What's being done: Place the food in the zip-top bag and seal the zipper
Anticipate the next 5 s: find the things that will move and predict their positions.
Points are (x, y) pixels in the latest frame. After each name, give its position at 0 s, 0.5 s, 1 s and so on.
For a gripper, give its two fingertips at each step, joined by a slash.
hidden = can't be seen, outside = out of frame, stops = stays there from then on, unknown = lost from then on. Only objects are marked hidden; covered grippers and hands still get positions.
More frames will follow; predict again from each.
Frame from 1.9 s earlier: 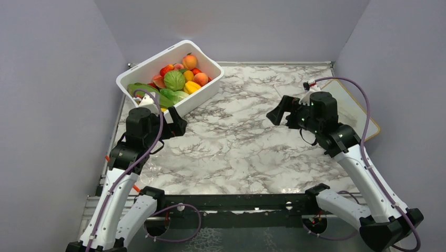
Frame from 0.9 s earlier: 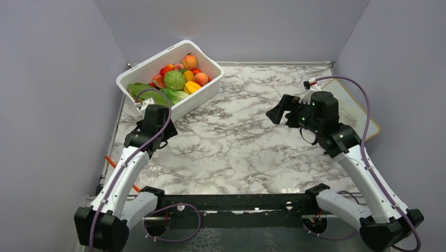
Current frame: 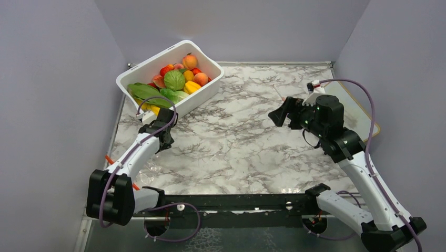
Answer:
clear zip-top bag with orange zipper: (139, 160) (154, 158) (169, 156) (181, 147) (190, 143) (200, 138) (211, 132) (222, 127) (227, 122) (222, 119) (223, 118)
robot's left gripper: (158, 148)/(165, 143) (162, 143)/(162, 143) (176, 128)/(176, 128) (188, 126)/(188, 126) (193, 122)/(193, 122) (194, 126)/(194, 126) (182, 128)/(190, 120) (186, 123)/(199, 129) (201, 134)/(208, 153) stops
robot's right gripper: (270, 113)/(287, 115) (267, 117)/(284, 118) (258, 123)/(267, 122) (220, 145)/(228, 141) (198, 158)/(207, 155) (192, 152)/(194, 152) (208, 145)/(209, 145) (226, 131)/(227, 131) (222, 120)/(223, 121) stops

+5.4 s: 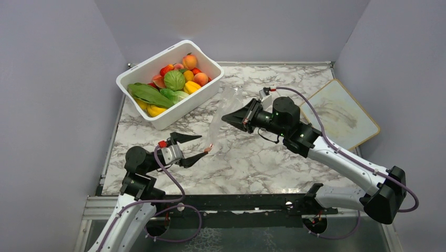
clear zip-top bag with orange zipper: (224, 118) (223, 117) (222, 116) (221, 114) (220, 124) (223, 133) (224, 123) (222, 126) (219, 128) (218, 126) (219, 122)
robot's left gripper: (203, 136)/(208, 151) (204, 134)/(209, 148) (203, 132)/(208, 144) (205, 133)/(208, 140) (206, 136)/(206, 136) (205, 133)/(205, 133) (206, 126)/(206, 126) stops
robot's right gripper: (222, 118)/(223, 119) (222, 118)/(223, 119) (222, 118)/(222, 118) (221, 118)/(221, 119) (222, 124)/(223, 125) (230, 125)/(239, 132) (233, 121)/(249, 124) (236, 119)/(254, 120) (232, 115)/(253, 111) (237, 110)/(257, 106) (219, 132)/(228, 127)

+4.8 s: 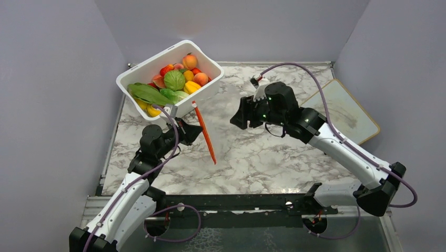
clear zip-top bag with orange zipper: (219, 124) (219, 122) (218, 121) (216, 119) (218, 117) (226, 118) (237, 124) (251, 130) (262, 132) (265, 133) (262, 131)
robot's left gripper: (203, 127)/(203, 127) (204, 126)/(204, 126) (204, 126)/(204, 126) (203, 127)/(203, 127) (203, 125)/(203, 125) (202, 122)/(202, 122) (202, 121)/(207, 122) (185, 105)/(204, 113) (175, 95)/(196, 97) (161, 88)/(182, 90) (163, 72)/(183, 74)
robot's right gripper: (231, 121)/(241, 117) (210, 138)/(218, 133) (209, 137)/(214, 134) (212, 131)/(216, 129) (219, 127)/(220, 126) (238, 126)/(239, 125) (242, 134)/(243, 134) (244, 139)/(245, 139) (255, 136)/(256, 136) (255, 139)/(256, 138) (251, 136)/(252, 136)

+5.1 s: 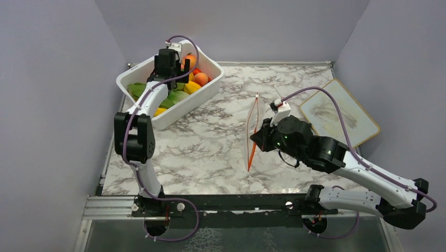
clear zip-top bag with orange zipper: (261, 130) (263, 131) (264, 132) (265, 132) (267, 135) (272, 125) (259, 136) (239, 134) (234, 136) (230, 136) (225, 139)
round green cabbage: (174, 80) (174, 80) (174, 80) (174, 81) (174, 75) (189, 85) (207, 116) (209, 126) (210, 130) (211, 132) (210, 134)
robot's left gripper: (164, 73)/(183, 75) (166, 70)/(185, 73) (166, 74)/(183, 77) (167, 76)/(181, 78) (167, 67)/(181, 69) (180, 78)/(192, 78) (200, 109)/(205, 110) (201, 119)/(204, 119) (203, 124)/(207, 123) (203, 125)/(209, 124) (204, 128)/(209, 127)
robot's right gripper: (251, 136)/(252, 136) (253, 136)/(254, 136) (254, 136)/(255, 136) (256, 136)/(256, 136) (259, 140)/(259, 140) (263, 128)/(263, 128) (249, 138)/(250, 138) (227, 135)/(228, 135) (223, 134)/(223, 134) (214, 134)/(214, 134) (206, 136)/(207, 136)

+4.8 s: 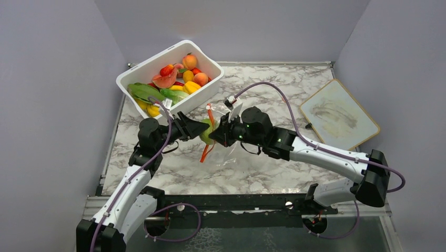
clear zip-top bag with orange zipper: (227, 137) (222, 142) (225, 142) (228, 142) (230, 139) (230, 137) (234, 136) (240, 133) (246, 131) stops
round green cabbage: (210, 132) (210, 138) (224, 144) (237, 149) (238, 149) (237, 148) (240, 146) (246, 143) (252, 140) stops
robot's left gripper: (203, 126)/(209, 124) (202, 132)/(208, 130) (203, 130)/(211, 128) (200, 127)/(210, 130) (196, 126)/(208, 130) (204, 136)/(213, 136) (218, 132)/(218, 132) (230, 115)/(230, 115) (238, 123)/(243, 123) (217, 107)/(234, 109) (193, 88)/(215, 90)
robot's right gripper: (209, 136)/(210, 135) (205, 141)/(206, 140) (213, 139)/(214, 139) (222, 136)/(222, 135) (232, 128)/(232, 128) (235, 126)/(236, 126) (241, 123)/(242, 123) (277, 115)/(278, 115) (260, 130)/(261, 130) (249, 129)/(250, 129) (245, 132)/(246, 132)

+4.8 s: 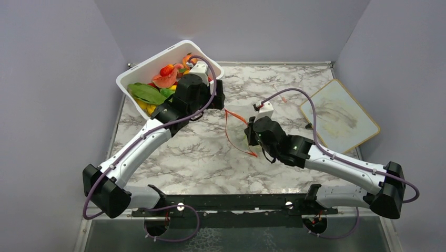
clear zip-top bag with orange zipper: (247, 132) (245, 134) (244, 133) (243, 133) (242, 133) (241, 134) (240, 134) (240, 134) (240, 134) (239, 135) (231, 140)
round green cabbage: (255, 139) (256, 141) (255, 141) (254, 140) (254, 140) (253, 140) (253, 141) (253, 141) (253, 141) (253, 143) (243, 148)
long green leafy vegetable: (149, 95) (149, 95) (149, 95) (149, 95) (149, 95) (148, 95) (148, 95) (145, 94) (143, 86) (163, 68) (196, 76)
robot's left gripper: (203, 94)/(224, 97) (171, 87)/(190, 84) (156, 90)/(169, 83) (154, 102)/(165, 92) (148, 100)/(157, 90) (152, 107)/(161, 96) (153, 105)/(160, 95) (155, 102)/(159, 95) (149, 89)/(155, 84) (167, 75)/(175, 73) (203, 91)/(209, 95)
robot's right gripper: (245, 130)/(246, 130) (241, 131)/(242, 131) (240, 134)/(241, 134) (242, 135)/(242, 135) (239, 139)/(240, 139) (238, 139)/(239, 139) (238, 141)/(239, 141) (238, 142)/(239, 142) (238, 141)/(238, 141) (234, 135)/(235, 135) (226, 135)/(226, 135)

